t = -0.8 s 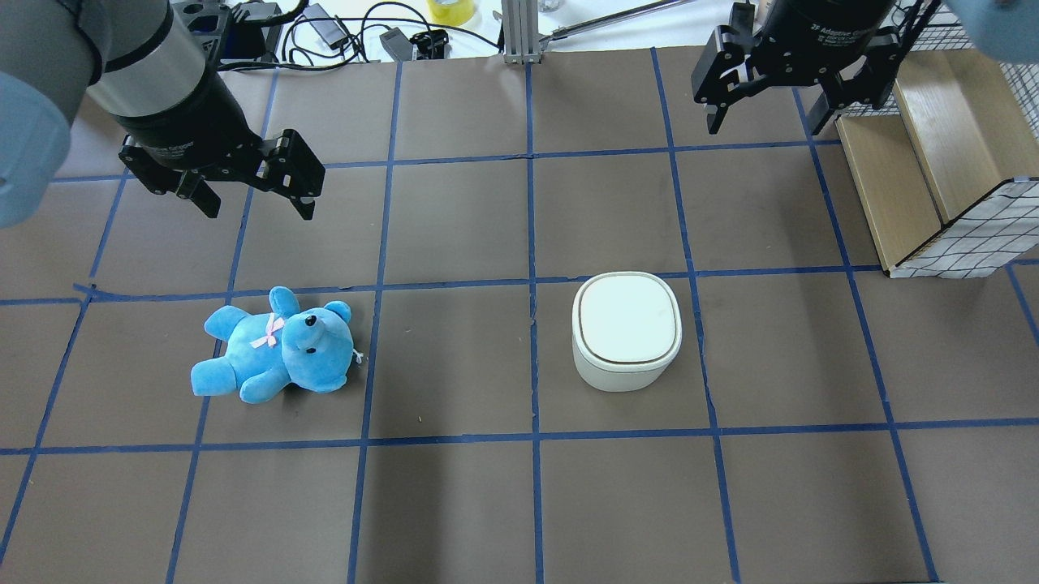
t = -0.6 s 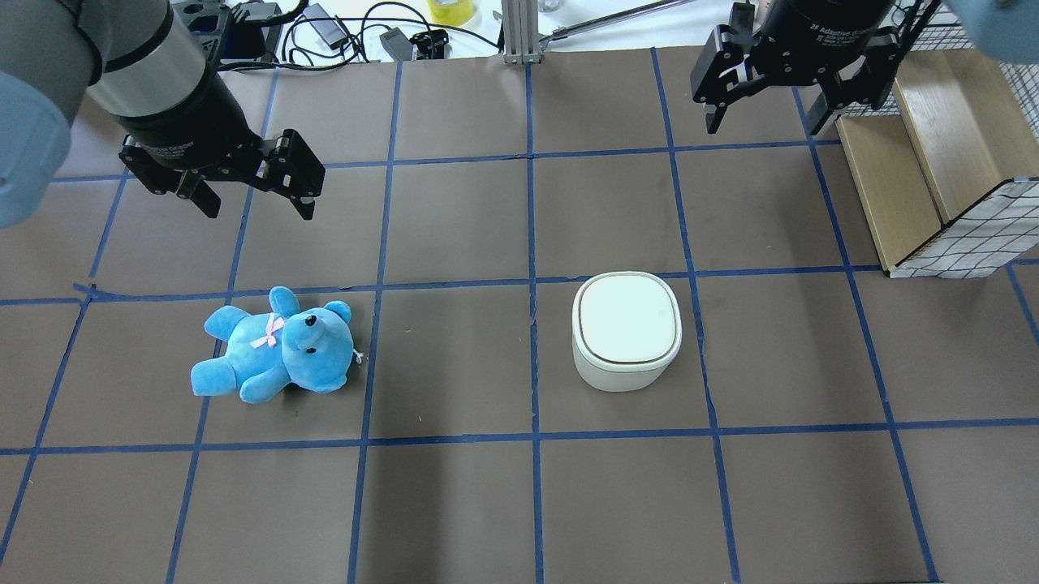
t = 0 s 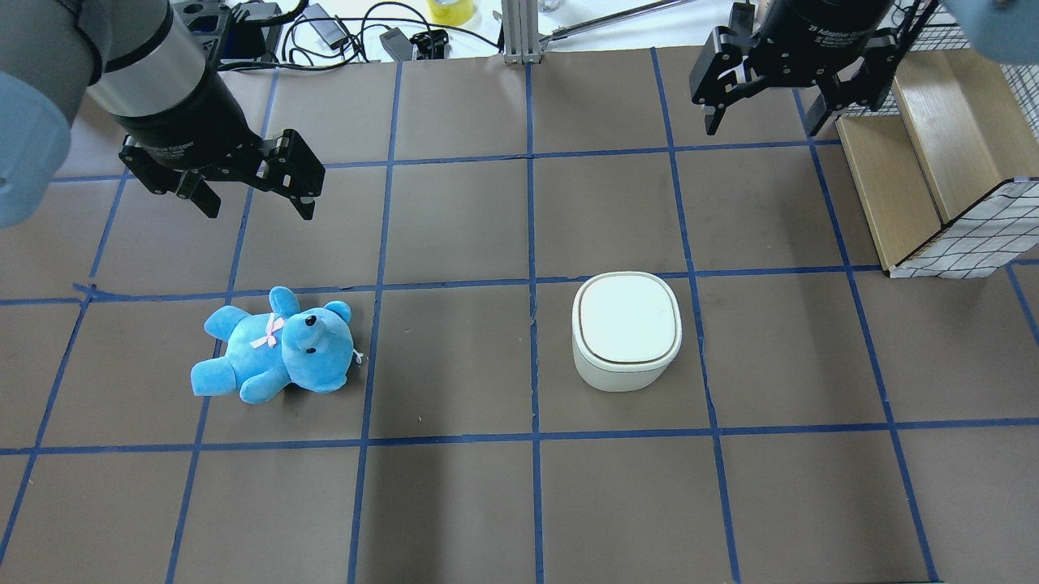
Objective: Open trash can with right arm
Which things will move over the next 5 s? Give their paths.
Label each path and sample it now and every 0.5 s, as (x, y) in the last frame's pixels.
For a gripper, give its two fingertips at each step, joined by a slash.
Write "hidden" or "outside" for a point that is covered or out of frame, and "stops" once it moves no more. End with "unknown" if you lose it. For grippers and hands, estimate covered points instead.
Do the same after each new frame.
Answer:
robot's right gripper: (714, 127)/(807, 128) (715, 128)/(808, 129) (721, 126)/(803, 127) (753, 143)/(761, 143) (714, 172)/(714, 172) (665, 233)/(666, 233) (653, 281)/(653, 281) (650, 307)/(650, 307) (646, 313)/(646, 313) (645, 313)/(646, 313) (642, 298)/(657, 296)

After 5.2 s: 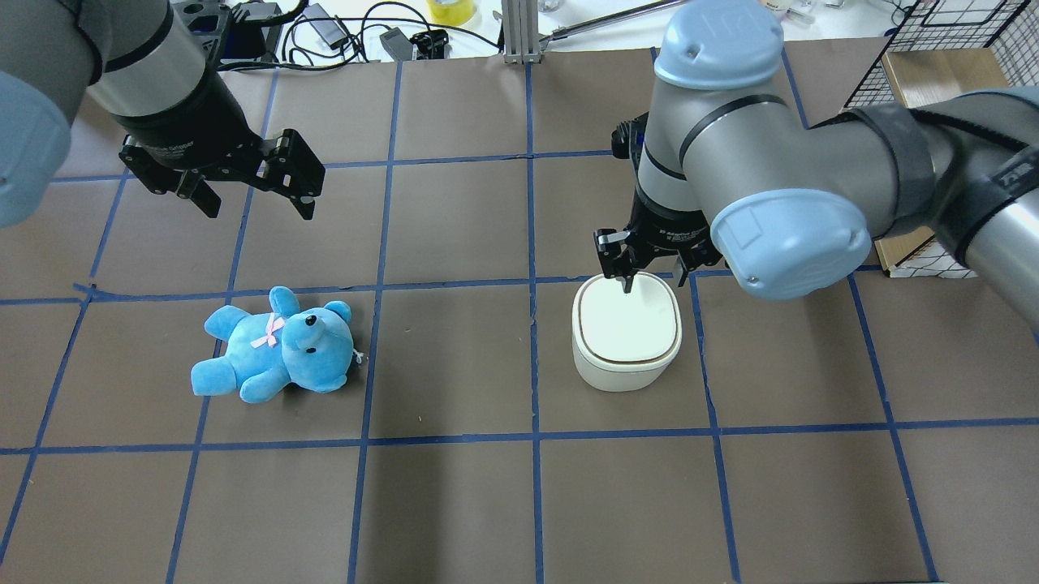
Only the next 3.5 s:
robot's right gripper: (633, 284)/(675, 280) (655, 198)/(741, 193) (694, 148)/(785, 145) stops

